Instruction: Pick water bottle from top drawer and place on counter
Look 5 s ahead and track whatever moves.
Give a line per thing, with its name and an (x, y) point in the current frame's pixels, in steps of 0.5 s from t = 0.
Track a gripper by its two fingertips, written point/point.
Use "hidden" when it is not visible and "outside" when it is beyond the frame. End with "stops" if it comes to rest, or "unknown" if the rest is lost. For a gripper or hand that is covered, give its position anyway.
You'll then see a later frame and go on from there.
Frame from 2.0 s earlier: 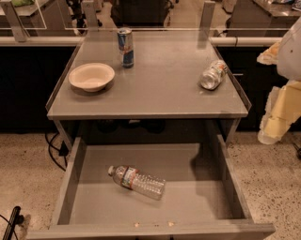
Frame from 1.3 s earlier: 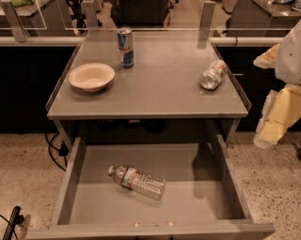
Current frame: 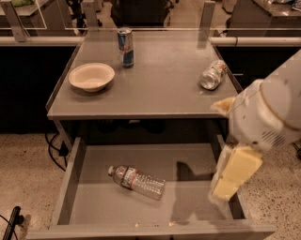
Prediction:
robot gripper with yellow fingers: (215, 199)/(212, 107) (174, 230)/(163, 153) (156, 238)/(144, 166) (152, 234)/(142, 162) (153, 225)/(145, 156) (158, 221)/(157, 154) (167, 211)/(181, 150) (170, 200)/(187, 145) (166, 198)/(184, 144) (154, 196)/(174, 144) (143, 200)/(165, 148)

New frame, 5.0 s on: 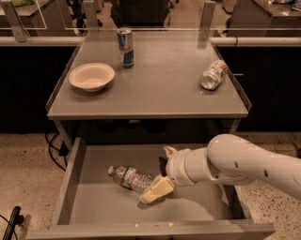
clear plastic water bottle: (138, 182) (138, 182) (138, 182) (138, 182) (138, 182) (138, 180) (137, 178) (138, 176) (137, 176) (136, 170) (135, 161)
robot gripper with yellow fingers: (143, 200)/(165, 148) (142, 199)/(165, 149) (142, 198)/(165, 149) (141, 199)/(164, 150) (140, 203)/(161, 153) (140, 194)/(156, 159) (140, 186)/(150, 165) (141, 184)/(148, 167) (141, 183)/(147, 168) (141, 177)/(147, 160) (143, 168)/(148, 150)

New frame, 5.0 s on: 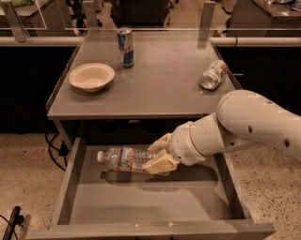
clear plastic water bottle: (135, 161) (133, 143) (133, 106) (142, 76) (143, 67) (152, 52) (159, 45) (157, 55) (159, 60) (162, 63) (165, 66)
robot gripper with yellow fingers: (143, 168)/(148, 150) (142, 149)/(146, 131) (143, 112)/(147, 95) (152, 82)/(158, 66) (153, 74)/(160, 59) (162, 58)/(169, 45) (169, 50)/(175, 39) (167, 59)/(173, 47) (168, 63)/(174, 51) (170, 66)/(177, 55) (173, 68)/(179, 58)

